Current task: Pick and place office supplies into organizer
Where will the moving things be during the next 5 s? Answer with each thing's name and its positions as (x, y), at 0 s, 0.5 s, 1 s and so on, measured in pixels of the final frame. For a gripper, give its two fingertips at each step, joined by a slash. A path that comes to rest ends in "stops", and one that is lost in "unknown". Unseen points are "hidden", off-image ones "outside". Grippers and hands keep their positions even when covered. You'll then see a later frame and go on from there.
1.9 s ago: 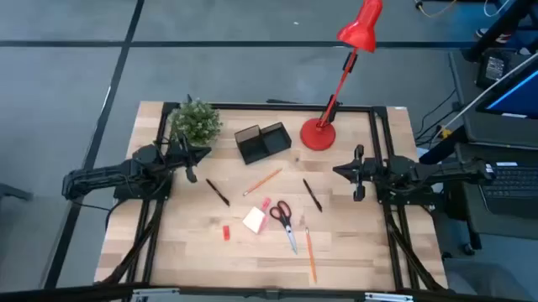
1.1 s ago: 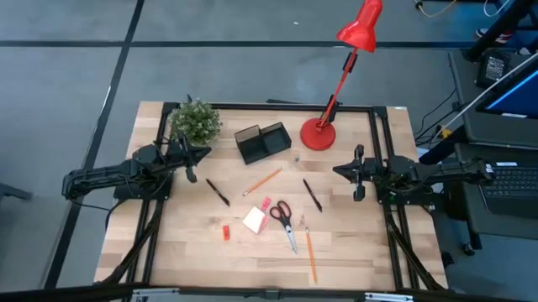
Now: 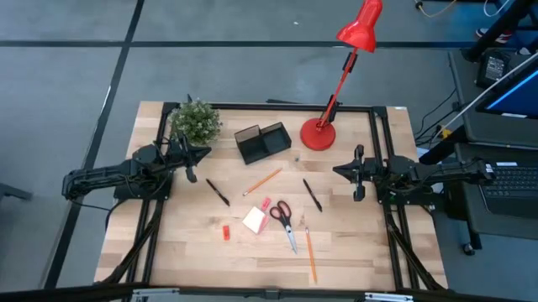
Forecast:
robot's left gripper: (212, 149)/(212, 149) (212, 149)/(212, 149) (212, 149)/(212, 149) (212, 149)/(212, 149) (212, 149)/(212, 149) (212, 149)/(212, 149) (213, 156)/(213, 156) (215, 155)/(215, 155) (223, 161)/(223, 161) (226, 164)/(226, 164) (226, 164)/(226, 164)
robot's right gripper: (333, 169)/(333, 168) (333, 169)/(333, 168) (333, 169)/(333, 168) (333, 170)/(333, 168) (333, 169)/(333, 168) (333, 169)/(333, 168) (334, 168)/(334, 167) (325, 164)/(325, 164) (314, 172)/(314, 172) (309, 185)/(309, 185) (313, 190)/(313, 189)

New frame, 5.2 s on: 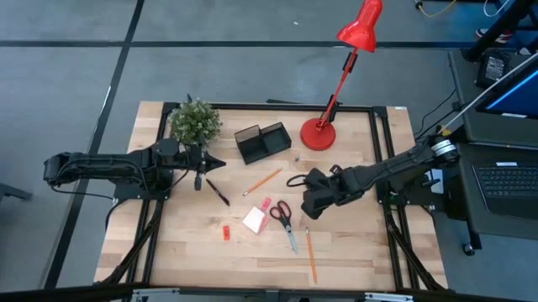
black pen: hidden (313, 195) (313, 195) (313, 195) (313, 195) (313, 195) (313, 195) (313, 195) (314, 194) (311, 188) (304, 179)
robot's right gripper: (314, 192)/(314, 192) (312, 194)/(313, 192) (309, 194)/(315, 189) (308, 195)/(315, 188) (309, 195)/(316, 189) (307, 197)/(314, 192) (309, 198)/(316, 193) (311, 196)/(314, 194) (311, 194)/(313, 193) (309, 189)/(310, 188) (305, 182)/(306, 180)

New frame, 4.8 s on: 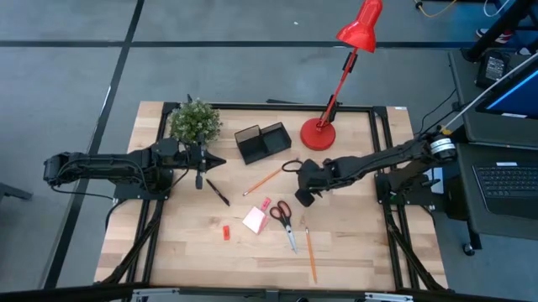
black pen: (308, 183) (298, 173) (281, 166) (267, 168) (259, 159) (254, 145) (256, 132) (253, 130) (252, 132) (251, 135) (250, 137)
robot's right gripper: (306, 184)/(307, 183) (298, 175)/(299, 173) (277, 166)/(278, 164) (263, 168)/(264, 165) (253, 160)/(254, 158) (248, 142)/(248, 140) (253, 126)/(254, 124) (251, 124)/(252, 123) (245, 129)/(246, 127) (246, 133)/(247, 131) (247, 133)/(248, 131)

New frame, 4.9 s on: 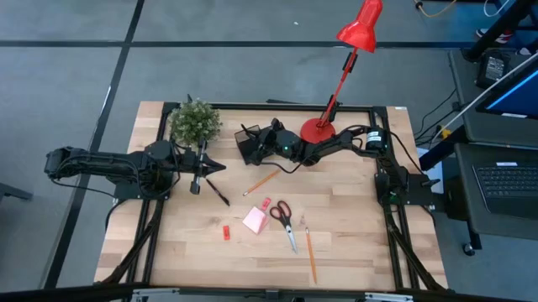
robot's left gripper: (226, 168)/(226, 168) (226, 168)/(226, 168) (226, 168)/(226, 168) (226, 168)/(226, 168) (226, 175)/(226, 175) (227, 181)/(227, 181) (227, 197)/(227, 198) (224, 196)/(223, 202) (217, 192)/(215, 198) (218, 189)/(216, 194) (215, 188)/(213, 193)
robot's right gripper: (247, 133)/(248, 132) (246, 135)/(249, 129) (242, 140)/(246, 132) (267, 157)/(269, 151) (290, 171)/(290, 170) (295, 174)/(295, 173) stops

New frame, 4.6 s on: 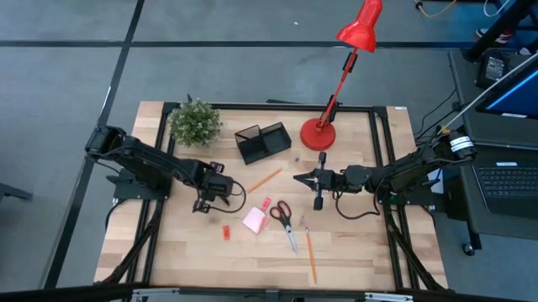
black pen: (218, 192) (217, 191) (217, 191) (218, 189) (221, 186) (224, 179) (228, 165) (228, 146) (229, 131) (235, 128) (242, 128)
robot's left gripper: (217, 188)/(215, 193) (216, 189)/(213, 193) (215, 192)/(214, 194) (219, 192)/(219, 193) (222, 187)/(222, 188) (225, 179)/(225, 180) (232, 166)/(232, 168) (228, 142)/(229, 143) (229, 131)/(230, 132) (243, 124)/(243, 125) (249, 122)/(250, 123)

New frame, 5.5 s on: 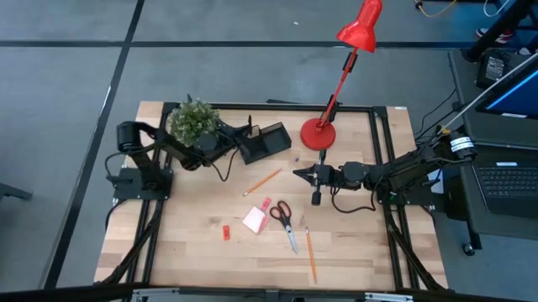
black pen: (250, 128) (251, 131) (251, 132) (252, 137) stops
robot's left gripper: (251, 126)/(252, 127) (253, 130)/(254, 131) (253, 129)/(254, 130) (252, 127)/(254, 131) (252, 126)/(255, 130) (255, 144)/(257, 147) (248, 164)/(248, 164) (233, 162)/(233, 162) stops
robot's right gripper: (293, 172)/(293, 172) (293, 173)/(293, 172) (293, 173)/(293, 172) (293, 173)/(293, 172) (293, 173)/(293, 172) (293, 173)/(293, 172) (293, 171)/(293, 171) (294, 168)/(294, 167) (295, 164)/(300, 156) (301, 170)/(307, 160) (297, 167)/(303, 158)

